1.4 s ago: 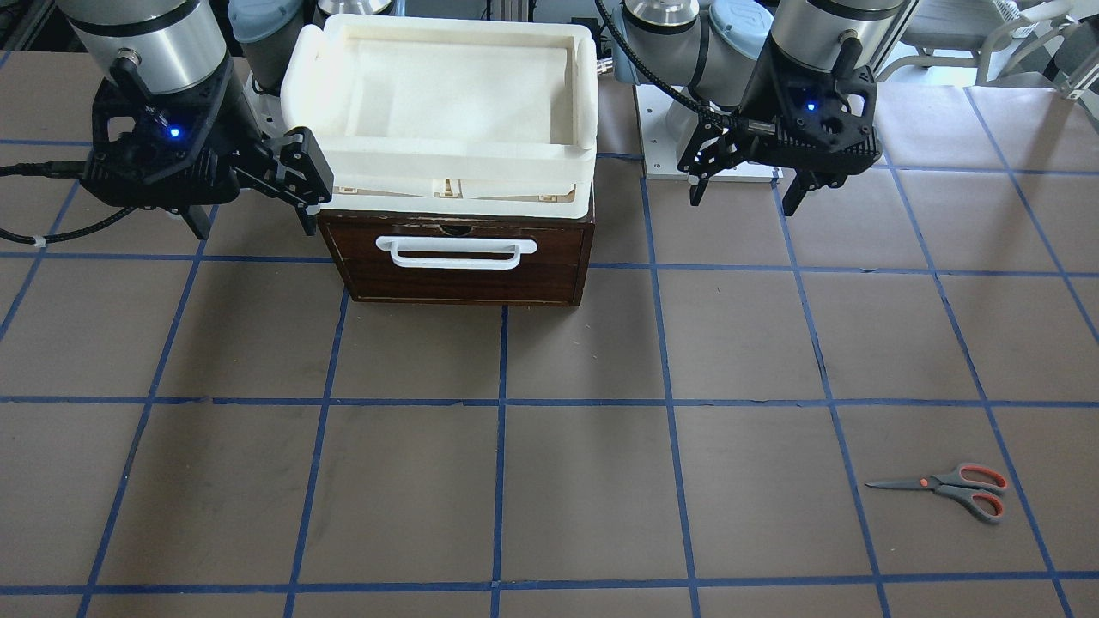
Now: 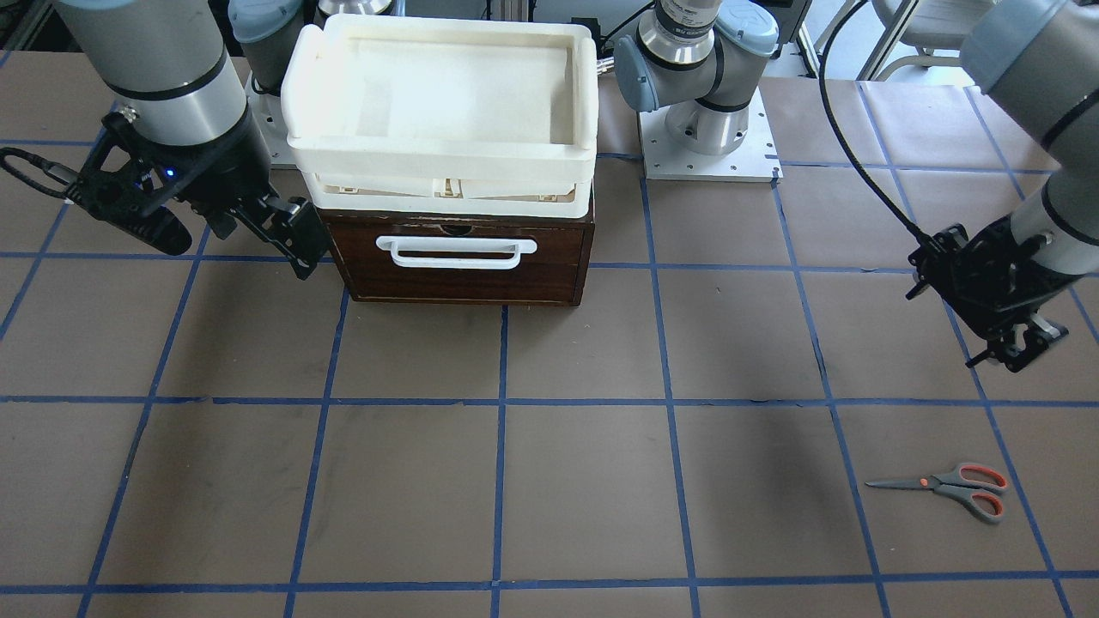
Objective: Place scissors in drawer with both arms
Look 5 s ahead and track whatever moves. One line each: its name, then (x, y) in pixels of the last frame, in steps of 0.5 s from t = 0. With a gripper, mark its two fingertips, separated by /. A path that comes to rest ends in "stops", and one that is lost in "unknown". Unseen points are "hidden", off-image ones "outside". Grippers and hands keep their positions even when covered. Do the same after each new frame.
robot's left gripper: (964, 357)/(908, 297) (954, 430)/(939, 364) (961, 472)/(959, 412) (960, 484)/(955, 424) (954, 491)/(945, 431) (951, 505)/(940, 451) (947, 506)/(936, 452) (941, 503)/(931, 449) (945, 504)/(935, 452) (940, 491)/(934, 459) (937, 476)/(936, 470)
robot's right gripper: (307, 267)/(231, 231) (357, 304)/(319, 241) (411, 332)/(389, 265) (440, 340)/(428, 273) (463, 334)/(457, 268) (462, 321)/(456, 255) (459, 316)/(455, 251) (461, 313)/(458, 249) (462, 314)/(459, 250) (463, 318)/(460, 255) (463, 322)/(460, 259)

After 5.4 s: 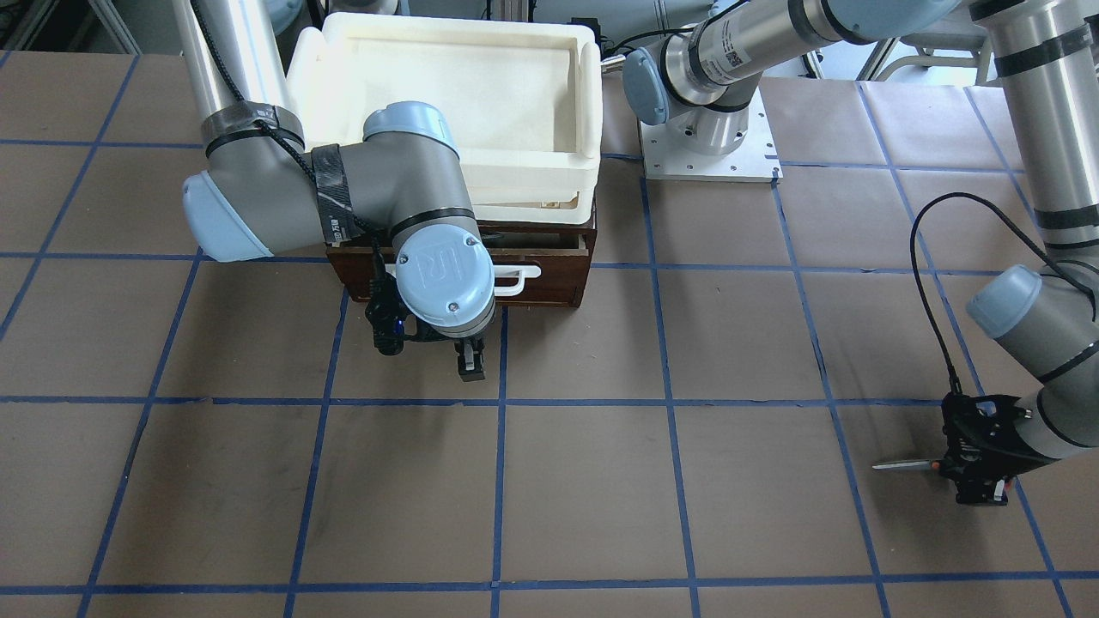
scissors with orange and grey handles: (953, 470) (955, 470) (954, 470) (953, 470) (953, 470) (953, 469) (955, 467) (943, 441) (929, 411) (902, 374) (846, 327)
wooden drawer with white handle: (459, 245) (457, 255) (455, 262) (453, 269) (453, 277) (450, 286) (448, 293) (448, 297) stops
robot's left gripper: (937, 476)/(936, 471) (935, 482)/(932, 462) (942, 493)/(933, 444) (946, 494)/(936, 442) (944, 489)/(937, 447) (940, 479)/(935, 456) (942, 477)/(938, 454) (938, 463)/(934, 438) (928, 433)/(925, 407) (893, 393)/(891, 366) (829, 341)/(829, 314)
robot's right gripper: (469, 346)/(464, 283) (470, 364)/(461, 300) (468, 374)/(457, 309) (467, 385)/(453, 320) (470, 400)/(453, 335) (461, 414)/(443, 348) (460, 428)/(441, 362) (462, 437)/(443, 371) (460, 445)/(440, 379) (455, 448)/(435, 382) (451, 446)/(430, 379)

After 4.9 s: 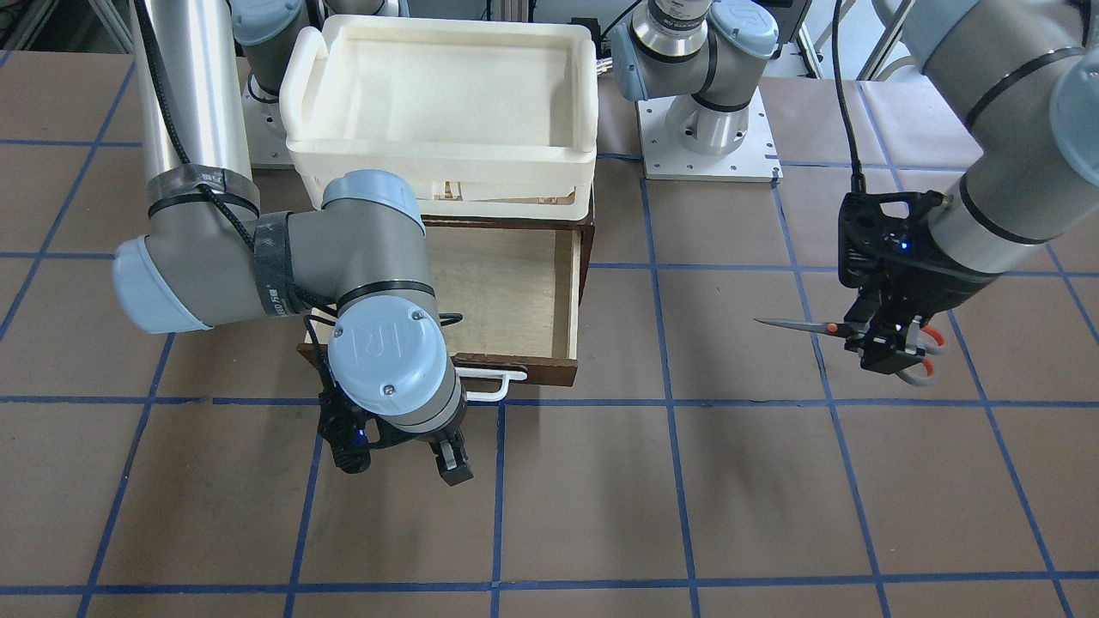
scissors with orange and grey handles: (862, 336) (794, 295) (705, 269) (622, 254) (575, 271) (527, 287) (497, 299) (491, 304) (485, 309) stops
robot's left gripper: (847, 354)/(846, 326) (772, 308)/(775, 281) (690, 279)/(695, 253) (606, 265)/(611, 239) (556, 292)/(558, 266) (501, 305)/(503, 280) (481, 310)/(483, 285) (475, 313)/(477, 289) (470, 320)/(471, 296) (470, 321)/(472, 296) (471, 328)/(476, 266)
robot's right gripper: (453, 448)/(432, 381) (446, 432)/(425, 363) (397, 406)/(365, 336) (280, 373)/(229, 309) (205, 321)/(123, 274) (235, 284)/(139, 257) (272, 249)/(175, 241) (282, 230)/(185, 226) (286, 216)/(190, 214) stops

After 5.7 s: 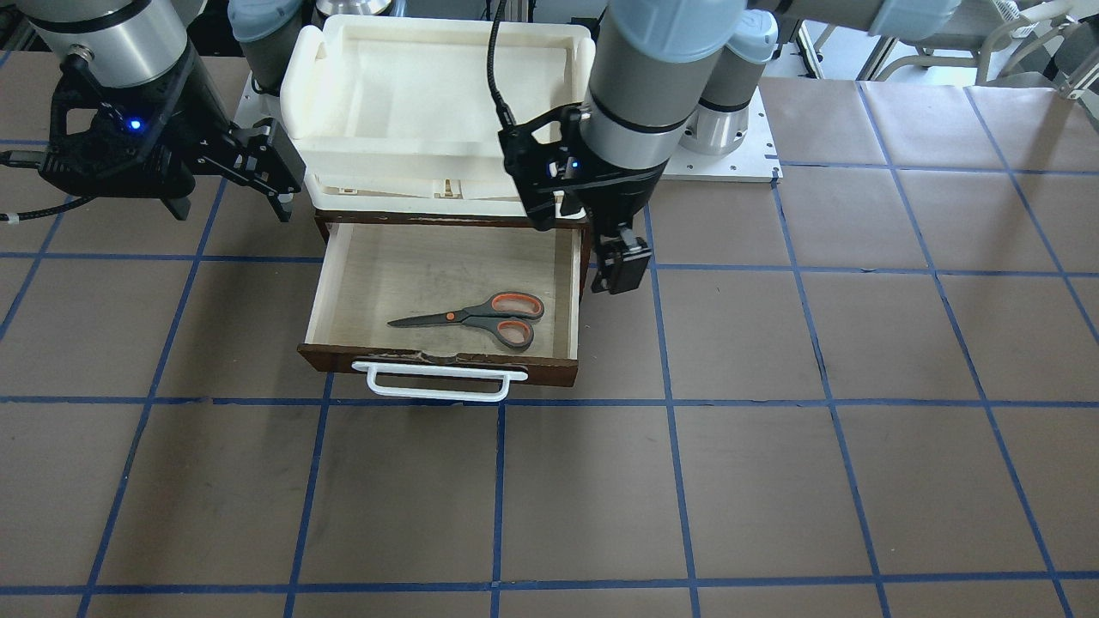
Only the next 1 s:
robot's left gripper: (602, 286)/(573, 216) (749, 249)/(670, 210) (764, 216)/(680, 206)

